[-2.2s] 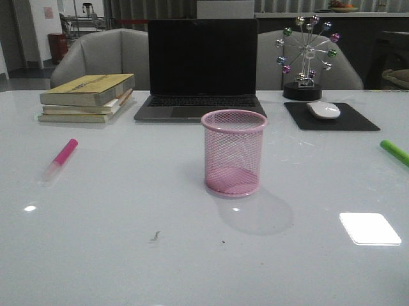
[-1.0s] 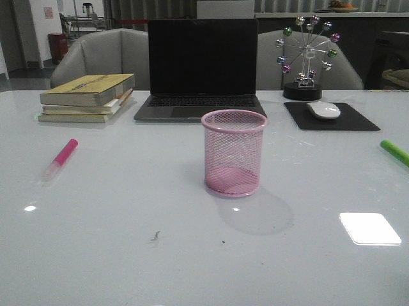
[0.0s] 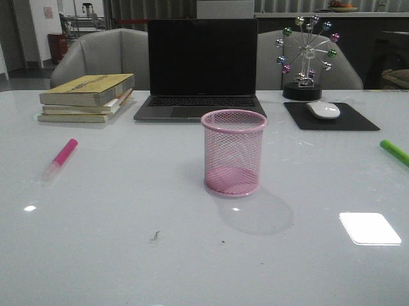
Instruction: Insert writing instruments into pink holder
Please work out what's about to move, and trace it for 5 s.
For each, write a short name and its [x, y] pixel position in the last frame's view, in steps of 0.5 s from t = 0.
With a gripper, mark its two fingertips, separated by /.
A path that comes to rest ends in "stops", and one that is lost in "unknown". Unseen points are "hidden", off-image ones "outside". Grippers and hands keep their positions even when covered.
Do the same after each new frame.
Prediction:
robot's left gripper: outside outside outside outside outside outside outside/[7, 19] outside/[23, 52] outside/[25, 60] stops
robot's right gripper: outside outside outside outside outside outside outside outside outside [407, 89]/outside [397, 124]/outside

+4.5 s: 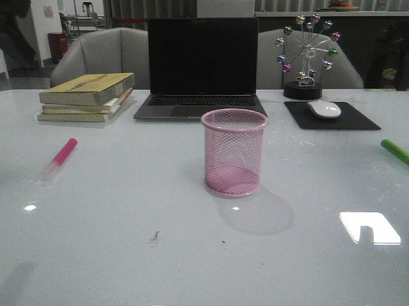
green highlighter pen: [401, 157] [401, 157] [401, 157] [401, 157] [401, 157] [401, 157] [401, 157] [401, 157] [400, 157] [399, 157] [395, 146]
robot's left gripper: outside/[25, 59] outside/[25, 59] [1, 74]/[33, 73] [18, 99]/[47, 96] [37, 112]/[64, 109] [44, 124]/[70, 122] [39, 124]/[65, 123] stops
robot's right gripper: [407, 90]/outside [397, 124]/outside [393, 138]/outside [394, 139]/outside [393, 139]/outside [392, 140]/outside [390, 152]/outside [388, 160]/outside [388, 163]/outside [395, 163]/outside [392, 160]/outside

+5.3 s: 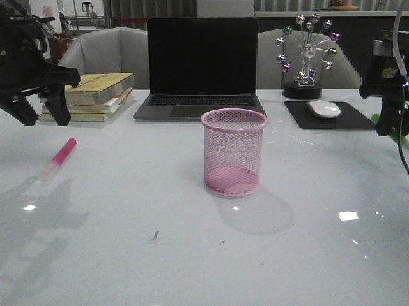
green highlighter pen: [392, 132] [376, 88] [346, 59] [317, 31] [290, 32] [262, 33] [241, 44] [232, 68] [231, 79] [228, 80] [227, 84]
robot's right gripper: [386, 136]/[403, 137] [364, 70]/[381, 71] [320, 47]/[336, 48] [306, 28]/[321, 29] [263, 25]/[278, 27] [240, 29]/[256, 30] [232, 42]/[249, 43] [221, 55]/[239, 56] [221, 79]/[238, 78] [217, 76]/[233, 74] [216, 79]/[233, 77]

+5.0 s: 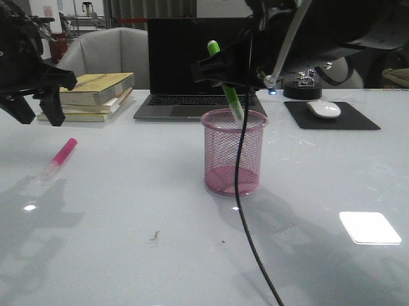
green highlighter pen: [227, 84] [219, 139] [233, 140] stops
pink highlighter pen: [60, 159] [60, 159] [60, 159] [60, 159] [60, 159] [58, 159] [57, 155] [62, 128] [73, 97] [110, 52] [147, 33]
robot's left gripper: [33, 123]/[58, 124] [33, 124]/[57, 125] [33, 124]/[57, 125] [39, 126]/[63, 125] [51, 144]/[74, 143] [50, 162]/[73, 160] [56, 162]/[68, 161] [59, 150]/[70, 149] [73, 97]/[84, 96] [110, 54]/[121, 53] [148, 34]/[159, 33]
robot's right gripper: [216, 79]/[233, 77] [213, 79]/[236, 76] [215, 32]/[239, 31] outside outside outside outside outside outside outside outside

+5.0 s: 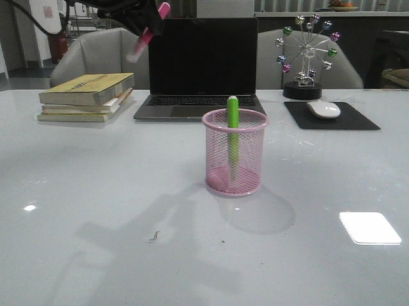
pink highlighter pen: [148, 32] [175, 13] [193, 8] [221, 13] [244, 43] [257, 46] [258, 50] [253, 66] [249, 77] [249, 83] [244, 119]
robot's left gripper: [149, 34]/[160, 33] [176, 9]/[188, 8] [196, 4]/[208, 3] [224, 10]/[236, 9] [256, 28]/[270, 28] [258, 47]/[272, 47] [260, 59]/[274, 60] [253, 64]/[266, 65] [251, 76]/[264, 78] [251, 75]/[264, 76] [249, 74]/[267, 76]

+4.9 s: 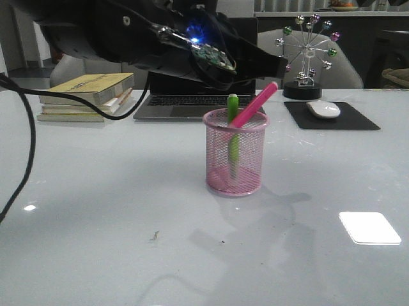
pink highlighter pen: [245, 115] [242, 128] [240, 140] stops
robot's left gripper: [249, 74]/[266, 76] [251, 64]/[269, 65] [236, 15]/[254, 14] outside outside outside outside outside outside outside outside

